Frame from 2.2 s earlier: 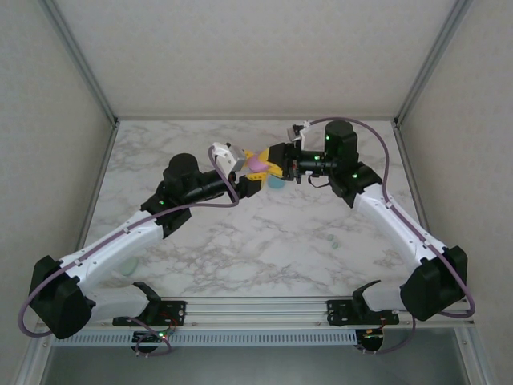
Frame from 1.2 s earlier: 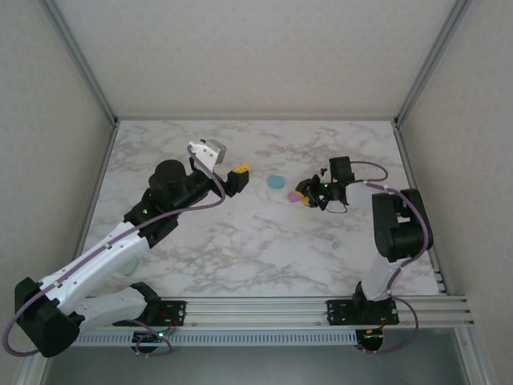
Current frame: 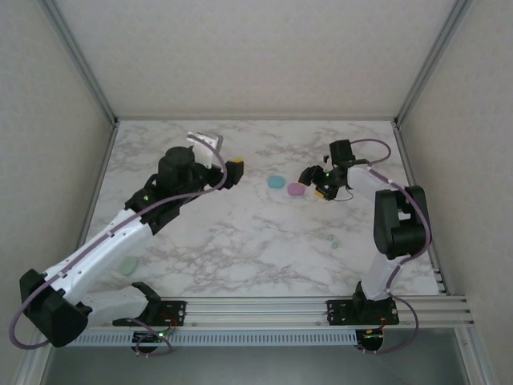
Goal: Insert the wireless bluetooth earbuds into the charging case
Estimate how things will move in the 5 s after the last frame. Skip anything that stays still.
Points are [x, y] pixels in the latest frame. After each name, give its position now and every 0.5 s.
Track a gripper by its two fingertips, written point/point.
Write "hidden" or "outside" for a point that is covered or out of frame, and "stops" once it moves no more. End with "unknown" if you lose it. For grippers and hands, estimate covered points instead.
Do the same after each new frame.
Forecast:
mint green earbud case: [128, 265] [128, 265] [128, 265] [128, 265] [128, 265] hidden hidden hidden hidden [212, 217] [212, 217]
robot's left gripper: [215, 151]/[242, 161] [153, 202]/[182, 189] [120, 247]/[140, 222] [116, 270]/[130, 242] [116, 274]/[129, 247] [121, 273]/[132, 249] [124, 267]/[133, 248] [150, 241]/[163, 229] [201, 223]/[216, 216] [208, 219]/[230, 209] [145, 212]/[168, 190]
robot's right gripper: [302, 183]/[315, 193] [308, 175]/[324, 184] [305, 180]/[321, 189] [305, 180]/[320, 190] [301, 182]/[316, 191] [298, 185]/[314, 193] [297, 186]/[312, 195] [297, 191]/[313, 200] [301, 198]/[317, 206] [295, 198]/[312, 202] [244, 217]/[254, 202]

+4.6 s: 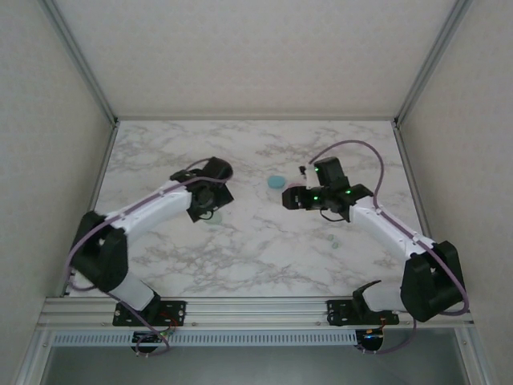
mint green earbud case: [212, 217] [212, 217] [212, 217] [212, 217] [225, 211] [242, 202] [256, 195] [255, 194] [254, 193] stops
robot's left gripper: [202, 212]/[225, 200] [137, 212]/[161, 190] [118, 215]/[144, 194] [117, 214]/[143, 194] [118, 214]/[144, 194] [166, 182]/[190, 180] [227, 179]/[238, 202] [247, 189]/[251, 210] [253, 190]/[256, 209] [256, 190]/[258, 206] [256, 192]/[258, 204]
robot's right gripper: [285, 199]/[301, 198] [235, 218]/[241, 201] [224, 224]/[225, 207] [217, 223]/[217, 208] [219, 224]/[219, 215] [247, 199]/[249, 189] [260, 205]/[260, 195] [259, 204]/[259, 194] stops

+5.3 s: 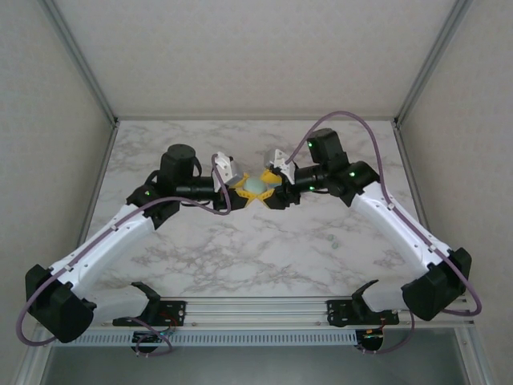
mint green earbud case: [255, 186] [254, 172] [253, 164] [253, 163] [253, 163] [254, 163] [254, 166] [255, 166] [255, 165] [255, 163] [254, 160]
robot's left gripper: [256, 186]/[259, 198] [251, 166]/[256, 175] [256, 165]/[261, 174] [256, 164]/[261, 173] [256, 166]/[261, 175] [256, 167]/[262, 176] [256, 167]/[261, 176] [256, 166]/[262, 176] [256, 164]/[262, 174] [256, 164]/[262, 174] [255, 158]/[263, 172]
robot's right gripper: [259, 199]/[261, 182] [273, 169]/[286, 161] [262, 166]/[272, 165] [261, 170]/[271, 168] [261, 158]/[272, 156] [262, 150]/[276, 149] [263, 152]/[277, 150] [255, 157]/[266, 163] [252, 161]/[257, 170] stops

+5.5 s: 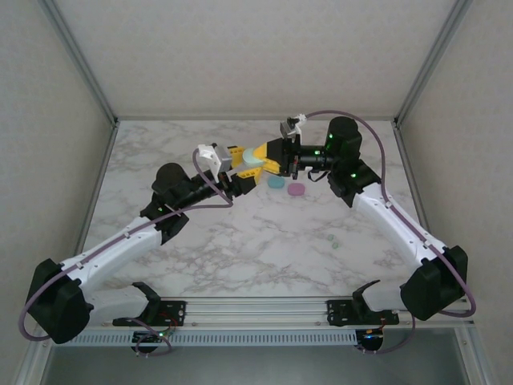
robot's left gripper: [255, 155]/[265, 170] [258, 156]/[264, 167] [260, 159]/[266, 169] [262, 162]/[267, 172] [262, 163]/[267, 173] [263, 165]/[268, 174] [264, 166]/[269, 176] [260, 163]/[266, 172] [259, 163]/[265, 172] stops
robot's right gripper: [256, 156]/[256, 161] [256, 156]/[256, 160] [261, 154]/[265, 163] [271, 167]/[281, 163] [270, 171]/[281, 167] [270, 160]/[283, 156] [268, 152]/[283, 150] [316, 148]/[332, 150] [335, 230]/[347, 237] [328, 227]/[339, 233] [323, 228]/[335, 234]

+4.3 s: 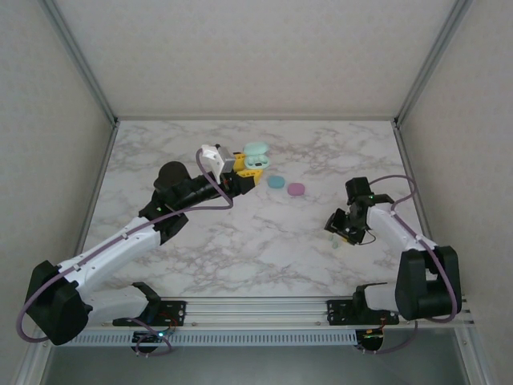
mint green earbud: [330, 237] [330, 237] [326, 239] [323, 241] [322, 242] [323, 246] [325, 253] [327, 255] [325, 254] [321, 252] [319, 252]
robot's right gripper: [330, 231]/[342, 238] [325, 227]/[336, 233] [320, 233]/[332, 239] [314, 238]/[325, 243] [316, 230]/[328, 234] [312, 238]/[324, 243] [314, 247]/[326, 253] [320, 245]/[334, 252] [315, 251]/[328, 258] [312, 251]/[325, 258] [308, 248]/[320, 255]

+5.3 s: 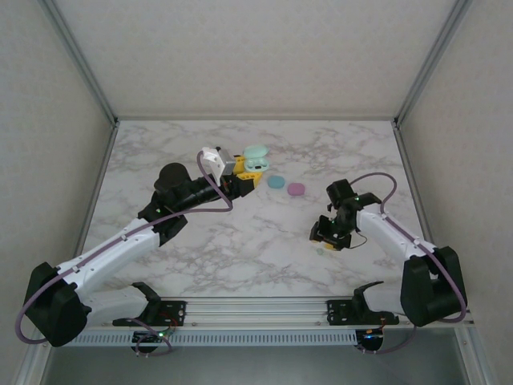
mint green earbud case: [256, 158] [256, 159] [256, 159] [256, 159] [255, 159] [255, 159] [251, 158] [241, 157] [248, 167] [255, 170] [258, 168]
mint green earbud: [320, 252] [320, 252] [320, 251] [320, 251] [315, 245] [309, 237] [299, 224] [274, 194] [272, 177] [268, 174] [268, 171]
robot's left gripper: [258, 165]/[264, 174] [258, 166]/[263, 175] [258, 166]/[263, 175] [258, 166]/[263, 175] [258, 166]/[263, 175] [258, 166]/[263, 175] [254, 165]/[260, 173] [243, 162]/[249, 170] [250, 174]/[255, 183] [257, 176]/[262, 185] [261, 175]/[265, 184]
robot's right gripper: [314, 241]/[325, 246] [315, 244]/[324, 245] [313, 250]/[323, 250] [314, 249]/[324, 249] [316, 251]/[324, 251] [319, 250]/[323, 250] [293, 218]/[296, 219] [273, 188]/[274, 190] [270, 171]/[271, 172] [268, 169]/[269, 171] [268, 167]/[269, 168]

